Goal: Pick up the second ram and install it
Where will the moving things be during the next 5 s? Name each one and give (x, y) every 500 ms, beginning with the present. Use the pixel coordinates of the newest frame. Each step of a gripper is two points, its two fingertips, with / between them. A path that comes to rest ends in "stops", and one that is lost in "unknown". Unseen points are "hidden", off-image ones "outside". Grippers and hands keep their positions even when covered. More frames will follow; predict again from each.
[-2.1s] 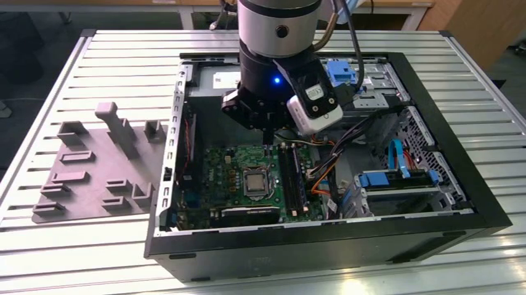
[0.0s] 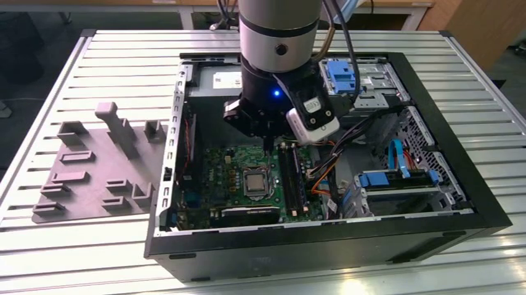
blue RAM stick: (268, 158) (268, 160) (268, 162) (268, 163) (268, 164) (267, 166) (267, 167) (267, 168) (267, 169) stops
gripper: (270, 150)/(269, 150) (270, 151)/(269, 151) (270, 153)/(269, 153) (270, 154)/(269, 154) (269, 155)/(268, 155) (269, 157)/(268, 157) (269, 158)/(268, 158) (269, 159)/(268, 159) stops

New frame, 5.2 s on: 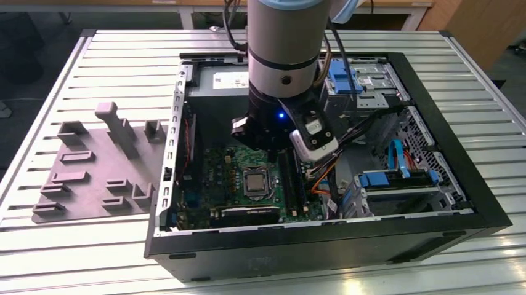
blue RAM stick: (273, 170) (276, 170) (280, 170) (284, 170) (289, 170) (293, 170) stops
gripper: (273, 161)/(272, 161) (277, 161)/(276, 161) (281, 161)/(280, 161) (284, 161)/(283, 161) (289, 161)/(288, 161) (291, 161)/(291, 161) stops

